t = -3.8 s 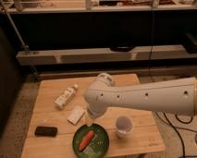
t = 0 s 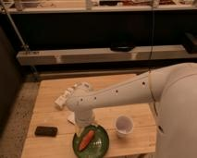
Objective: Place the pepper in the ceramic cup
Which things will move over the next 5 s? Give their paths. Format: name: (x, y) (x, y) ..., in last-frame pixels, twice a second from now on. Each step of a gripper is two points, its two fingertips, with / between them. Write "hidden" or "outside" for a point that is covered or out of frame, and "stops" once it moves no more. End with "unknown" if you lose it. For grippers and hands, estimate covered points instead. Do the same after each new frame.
red pepper: (87, 140) (87, 140) (87, 140) (87, 140) (86, 141) (86, 142) (87, 144) (88, 146) stops
robot's right gripper: (78, 132)/(95, 122) (80, 136)/(97, 129) (79, 136)/(96, 129) (79, 136)/(96, 130) (79, 135)/(96, 130) (80, 136)/(94, 131) (83, 135)/(93, 132) (86, 133)/(92, 131) (93, 127)/(99, 126) (100, 125)/(112, 122) (87, 133)/(107, 122)

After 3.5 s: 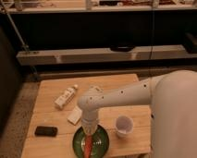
robot's right gripper: (86, 133)/(92, 131) (93, 127)/(99, 126) (100, 125)/(112, 122) (87, 133)/(107, 122) (78, 141)/(97, 125) (80, 143)/(99, 129) (80, 145)/(99, 130) (79, 145)/(97, 130) (77, 143)/(95, 128) stops

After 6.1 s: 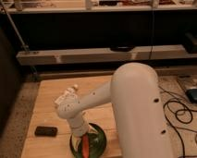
red pepper: (86, 146) (87, 147) (86, 146) (84, 141) (84, 134) (87, 129) (95, 127) (103, 126) (111, 125) (115, 121) (117, 116)
robot's right gripper: (77, 148)/(94, 133) (80, 147)/(90, 139) (83, 143)/(84, 142) (81, 136)/(82, 135) (72, 127)/(76, 124) (85, 123)/(91, 118) (101, 115)/(106, 111) (108, 117)/(114, 113) (111, 118)/(117, 115) (113, 115)/(114, 114) (115, 109)/(116, 108)

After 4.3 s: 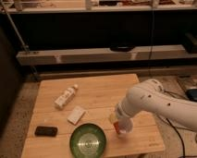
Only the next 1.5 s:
red pepper: (116, 124) (114, 118) (122, 114) (125, 115)
robot's right gripper: (113, 117)/(116, 115) (113, 110)/(114, 109) (121, 108)/(122, 107) (127, 108)/(128, 108)

